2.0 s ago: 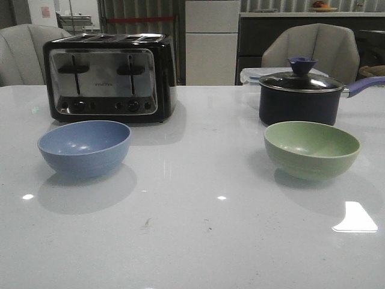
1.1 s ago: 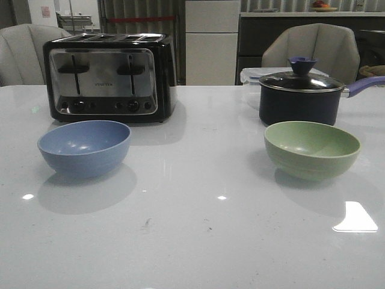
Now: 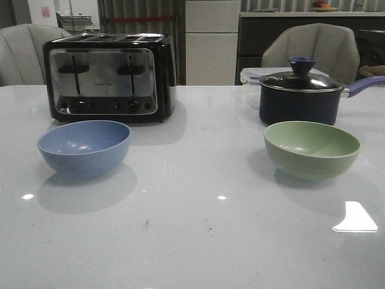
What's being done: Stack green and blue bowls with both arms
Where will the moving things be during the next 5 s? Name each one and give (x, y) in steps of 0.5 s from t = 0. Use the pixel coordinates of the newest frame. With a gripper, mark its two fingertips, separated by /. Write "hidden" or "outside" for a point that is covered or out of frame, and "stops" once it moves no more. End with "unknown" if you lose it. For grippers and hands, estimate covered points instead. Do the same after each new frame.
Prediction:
green bowl: (312, 151) (312, 151) (312, 151) (312, 151) (310, 150) (298, 111) (215, 122) (212, 153) (209, 184) (208, 191) (208, 191)
robot's right gripper: outside outside outside (344, 137)/(384, 141) (335, 155)/(354, 156) (336, 118)/(348, 119) (236, 123)/(247, 122) (235, 176)/(245, 173) (228, 132)/(251, 127) (309, 78)/(335, 72) outside

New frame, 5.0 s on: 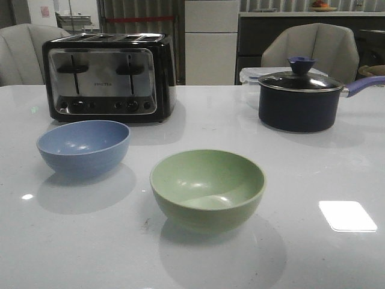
blue bowl: (84, 149) (84, 149) (84, 149) (84, 149) (89, 149) (127, 108) (188, 122) (209, 164) (210, 174) stops
robot's left gripper: outside outside (1, 106)/(43, 113) (42, 143)/(74, 148) (53, 146)/(62, 147) (69, 88)/(77, 89) (153, 103)/(162, 105) (168, 155)/(176, 157) (161, 154)/(187, 158) (104, 49)/(130, 56) outside

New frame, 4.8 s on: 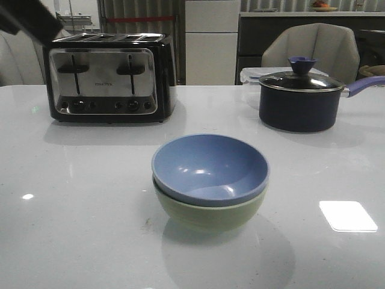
robot's left gripper: (15, 31)/(41, 42) outside outside outside outside outside outside stops

